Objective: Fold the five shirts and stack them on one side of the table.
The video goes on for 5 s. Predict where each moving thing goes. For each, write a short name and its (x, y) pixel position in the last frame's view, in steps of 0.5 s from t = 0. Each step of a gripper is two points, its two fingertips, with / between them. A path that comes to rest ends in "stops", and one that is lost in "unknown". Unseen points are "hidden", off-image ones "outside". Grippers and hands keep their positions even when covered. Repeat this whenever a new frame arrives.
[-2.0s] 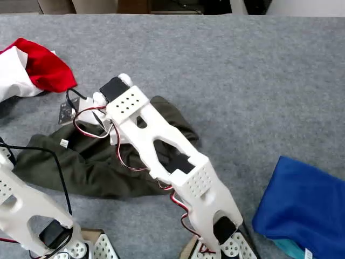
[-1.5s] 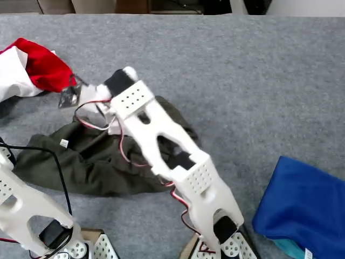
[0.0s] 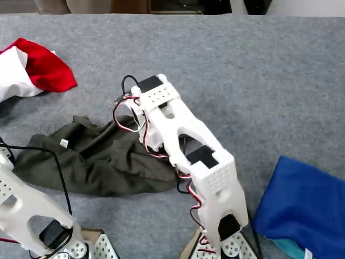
olive green T-shirt: (110, 154) (110, 155) (110, 155) (110, 155) (110, 155) (110, 154) (110, 149) (110, 140) (111, 141) (113, 138) (114, 138)
left gripper: (8, 174)/(16, 167) (8, 174)/(16, 167) (8, 174)/(16, 167) (8, 174)/(16, 167) (8, 174)/(16, 167) (8, 174)/(16, 167) (8, 174)/(16, 167) (8, 174)/(16, 167) (9, 174)/(17, 167) (12, 174)/(20, 168) (15, 175)/(23, 168)
right gripper: (164, 157)/(177, 148) (166, 161)/(179, 152) (168, 164)/(180, 155) (170, 165)/(179, 158) (173, 164)/(178, 160) (174, 160)/(178, 156) (176, 142)/(181, 139) (182, 120)/(186, 117) (174, 121)/(181, 117) (177, 110)/(189, 103) (166, 119)/(179, 113)

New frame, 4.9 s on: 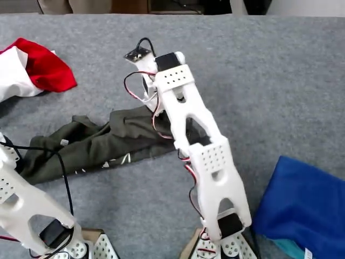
olive green T-shirt: (114, 139) (114, 138) (116, 136) (117, 134) (119, 132) (120, 128) (118, 132) (116, 135) stops
left gripper: (15, 175)/(23, 168) (15, 175)/(23, 168) (11, 176)/(18, 169) (6, 176)/(14, 170) (2, 177)/(10, 170) (9, 148)/(19, 144) (20, 124)/(32, 120) (31, 119)/(45, 116) (32, 129)/(48, 126) (31, 134)/(47, 131) (33, 138)/(49, 135)
right gripper: (167, 121)/(181, 114) (165, 112)/(171, 109) (162, 102)/(167, 99) (159, 92)/(164, 90) (156, 82)/(160, 80) (160, 67)/(164, 65) (163, 82)/(167, 80) (164, 96)/(169, 94) stops

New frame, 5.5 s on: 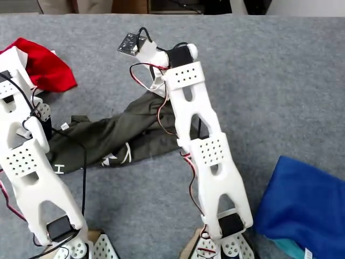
olive green T-shirt: (116, 135) (116, 135) (116, 135) (116, 135) (116, 132) (115, 116) (131, 86) (165, 97) (161, 141) (137, 111) (139, 104)
left gripper: (36, 143)/(51, 139) (43, 142)/(50, 139) (46, 141)/(50, 139) (46, 139)/(50, 138) (41, 127)/(45, 125) (17, 87)/(20, 85) (0, 58)/(0, 56) outside (3, 116)/(4, 114) (19, 67)/(24, 65) (35, 47)/(40, 46)
right gripper: (165, 98)/(170, 96) (165, 98)/(170, 96) (165, 98)/(170, 96) (165, 98)/(170, 95) (164, 90)/(168, 88) (168, 57)/(173, 55) (229, 11)/(238, 9) (315, 25)/(330, 24) (280, 30)/(294, 28) (214, 8)/(221, 5) (201, 7)/(208, 6)

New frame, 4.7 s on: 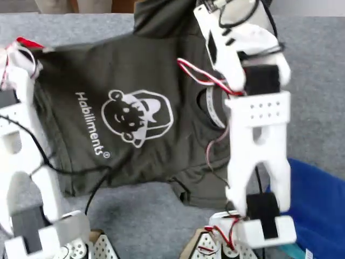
olive green T-shirt: (137, 109) (140, 109) (143, 120) (147, 132) (149, 135) (151, 138) stops
left gripper: (29, 56)/(34, 54) (39, 58)/(43, 57) (46, 87)/(51, 85) (54, 115)/(58, 113) (62, 138)/(67, 136) (67, 153)/(72, 152) (67, 155)/(72, 154) (64, 160)/(80, 156) (38, 135)/(54, 129) (43, 146)/(58, 141) (45, 151)/(59, 145)
right gripper: (206, 6)/(213, 4) (202, 19)/(209, 17) (207, 48)/(213, 46) (211, 77)/(217, 74) (225, 126)/(230, 123) (233, 163)/(239, 159) (233, 176)/(238, 172) (232, 179)/(249, 161) (212, 159)/(228, 142) (195, 157)/(210, 145) (188, 167)/(203, 156)

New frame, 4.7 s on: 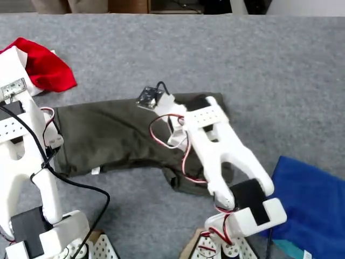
left gripper: (45, 151)/(59, 146) (45, 151)/(59, 145) (45, 150)/(59, 145) (43, 147)/(57, 141) (52, 155)/(66, 150) (62, 163)/(74, 158) (71, 170)/(83, 167) (66, 156)/(78, 153) (61, 141)/(73, 137) (56, 127)/(68, 123) (53, 116)/(64, 112)
right gripper: (188, 156)/(203, 146) (188, 174)/(203, 162) (190, 194)/(202, 180) (195, 163)/(207, 149) (200, 143)/(213, 132) (205, 123)/(218, 115) (210, 103)/(224, 97) (213, 110)/(227, 104) (216, 118)/(230, 112) (219, 122)/(232, 116) (220, 115)/(233, 109)

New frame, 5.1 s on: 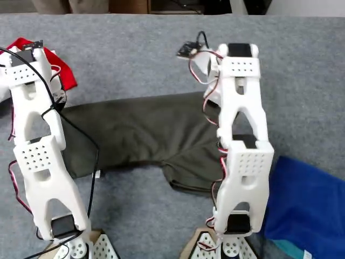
olive green T-shirt: (150, 139) (150, 139) (150, 139) (150, 139) (150, 139) (150, 139) (149, 137) (146, 134) (143, 132) stops
left gripper: (52, 114)/(64, 110) (43, 117)/(57, 112) (57, 165)/(71, 160) (59, 172)/(73, 167) (59, 173)/(73, 168) (59, 173)/(74, 169) stops
right gripper: (220, 114)/(233, 107) (213, 123)/(227, 111) (210, 186)/(219, 170) (206, 198)/(215, 183) (204, 198)/(212, 187) (203, 194)/(207, 188) (200, 181)/(203, 176) (193, 148)/(196, 144) (192, 134)/(196, 129) (197, 129)/(204, 120) (196, 138)/(205, 125)

